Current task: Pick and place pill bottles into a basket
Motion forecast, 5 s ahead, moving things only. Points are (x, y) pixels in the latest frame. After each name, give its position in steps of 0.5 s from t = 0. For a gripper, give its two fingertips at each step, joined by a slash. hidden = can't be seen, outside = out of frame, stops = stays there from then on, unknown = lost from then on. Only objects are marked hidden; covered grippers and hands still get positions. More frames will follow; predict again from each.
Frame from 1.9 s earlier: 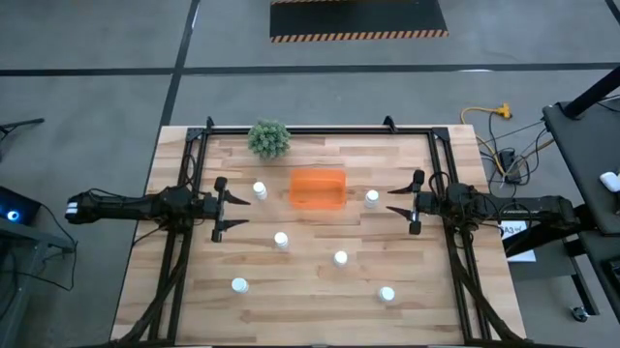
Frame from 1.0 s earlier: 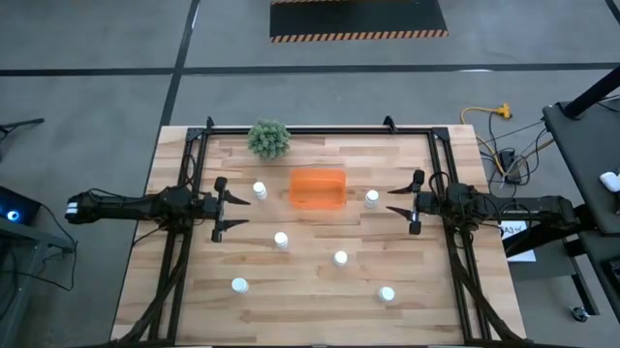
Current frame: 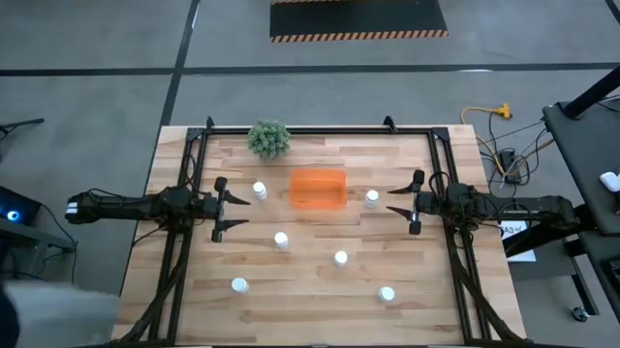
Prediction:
robot's right gripper: (386, 206)/(387, 193) (386, 206)/(387, 193) (387, 205)/(387, 193) (399, 188)/(401, 175) (394, 192)/(395, 179) (388, 188)/(388, 176) (379, 195)/(377, 184) (374, 197)/(372, 187) stops

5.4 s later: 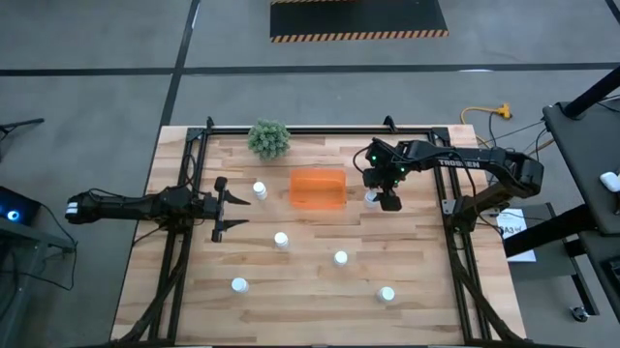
white pill bottle: (372, 199) (371, 199) (370, 194) (368, 188) (361, 179) (349, 172) (343, 175) (337, 178) stops
robot's right gripper: (372, 201)/(370, 190) (372, 203)/(369, 189) (371, 202)/(369, 192) (370, 197)/(368, 189) (360, 178)/(358, 170) (344, 175)/(342, 167) (337, 176)/(335, 169) (337, 181)/(335, 173) stops

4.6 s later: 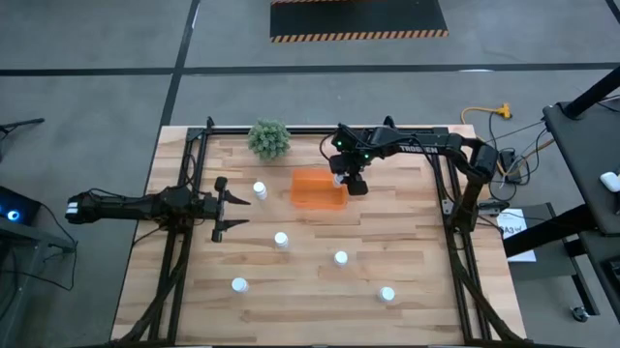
robot's right gripper: (340, 183)/(338, 174) (340, 182)/(338, 172) (341, 184)/(338, 170) (344, 195)/(340, 182) (363, 228)/(355, 218) (379, 255)/(370, 240) (387, 283)/(378, 266) (390, 298)/(382, 280) (390, 305)/(382, 287) stops

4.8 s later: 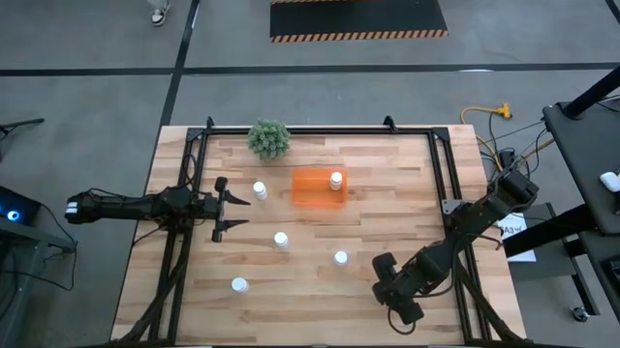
robot's right gripper: (387, 304)/(380, 288) (389, 299)/(384, 289) (376, 276)/(371, 266) (359, 238)/(355, 228) (350, 202)/(347, 193) (341, 194)/(339, 185) (342, 189)/(339, 180) (336, 196)/(334, 188) (337, 198)/(335, 190) (341, 201)/(338, 188) (344, 195)/(341, 181)

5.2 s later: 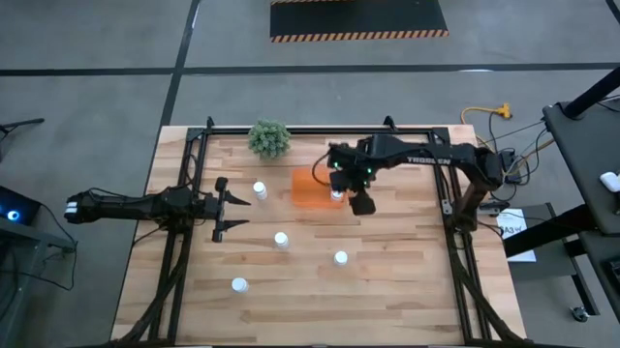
robot's right gripper: (350, 205)/(346, 191) (356, 254)/(348, 239) (359, 266)/(350, 250) (348, 259)/(340, 244) (343, 256)/(335, 241) (340, 256)/(332, 241) (344, 259)/(336, 245) (344, 264)/(336, 251) stops

